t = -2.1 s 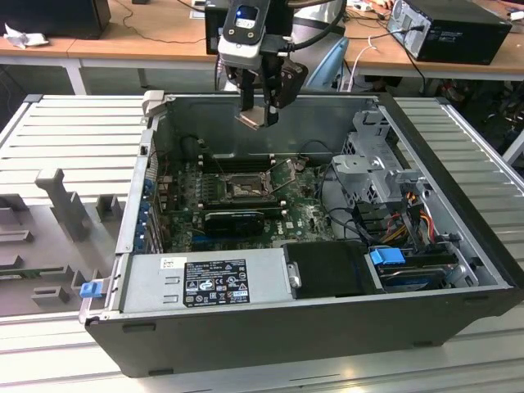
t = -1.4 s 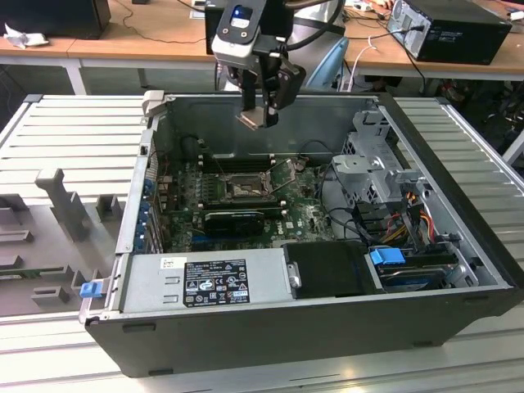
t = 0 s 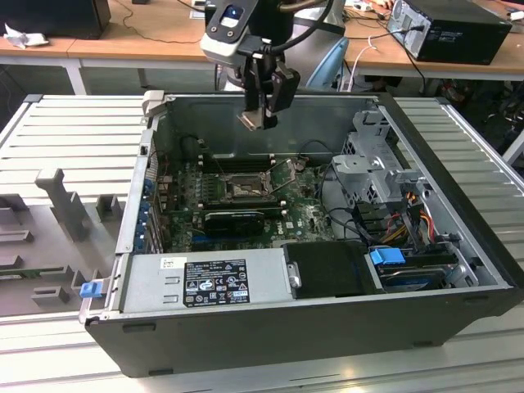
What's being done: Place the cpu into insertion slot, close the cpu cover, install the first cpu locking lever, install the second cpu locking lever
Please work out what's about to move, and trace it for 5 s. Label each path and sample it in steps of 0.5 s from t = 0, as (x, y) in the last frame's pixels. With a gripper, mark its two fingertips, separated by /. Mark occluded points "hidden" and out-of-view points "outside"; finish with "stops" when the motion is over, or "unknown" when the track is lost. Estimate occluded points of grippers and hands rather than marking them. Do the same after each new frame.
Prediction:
silver CPU chip: (255, 118) (256, 119) (257, 122) (259, 126) (260, 128) (260, 130) (261, 132) (261, 135) (261, 138) (261, 142) (261, 144)
gripper: (267, 129)/(253, 114) (267, 130)/(254, 115) (266, 134)/(256, 118) (265, 137)/(257, 120) (265, 140)/(258, 123) (265, 142)/(260, 125) (265, 144)/(261, 127) (264, 146)/(262, 128) (264, 148)/(262, 130) (263, 151)/(263, 133) (263, 155)/(263, 138)

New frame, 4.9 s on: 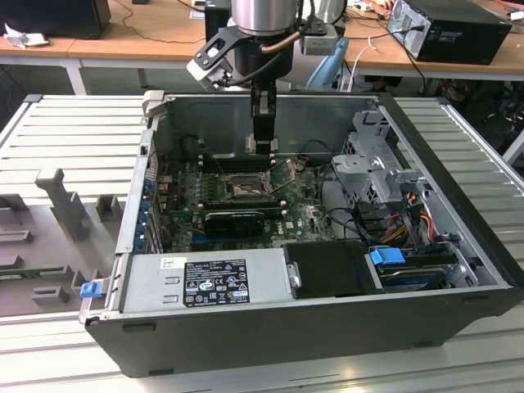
silver CPU chip: (261, 144) (260, 146) (259, 147) (258, 153) (257, 159) (256, 164) (255, 169) (252, 175) (249, 180) (247, 182) (246, 183)
gripper: (263, 155)/(263, 138) (262, 157)/(262, 140) (262, 159)/(260, 141) (262, 164)/(258, 146) (261, 169)/(257, 152) (260, 177)/(256, 159) (257, 181)/(254, 163) (254, 186)/(252, 169) (249, 191)/(247, 174) (247, 194)/(245, 177) (248, 195)/(246, 179)

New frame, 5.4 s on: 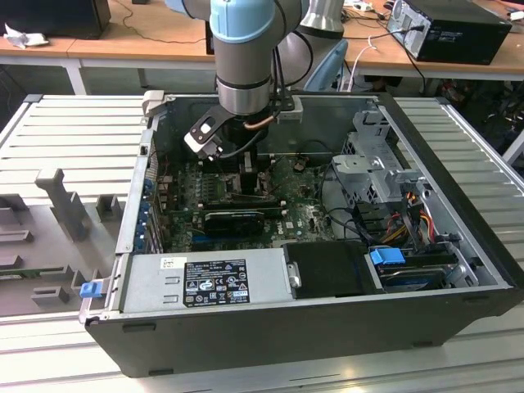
gripper: (248, 195)/(246, 178) (248, 196)/(247, 179) (248, 197)/(247, 180) (248, 197)/(247, 180) (248, 197)/(246, 181) (248, 197)/(246, 181) (248, 197)/(246, 178) (248, 192)/(247, 178) (247, 184)/(247, 183) (248, 181)/(248, 181) (248, 179)/(248, 179)

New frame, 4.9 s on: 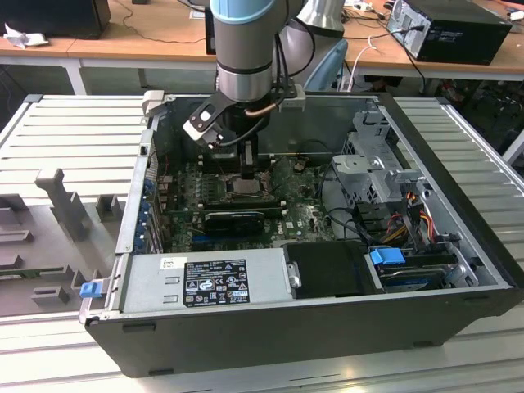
gripper: (248, 179)/(248, 179) (252, 179)/(252, 179) (254, 164)/(254, 164) (264, 163)/(264, 163) (270, 163)/(270, 163) (276, 163)/(276, 163) (283, 163)/(283, 163) (291, 163)/(291, 163) (299, 163)/(299, 163) (299, 166)/(299, 166) (295, 169)/(295, 169)

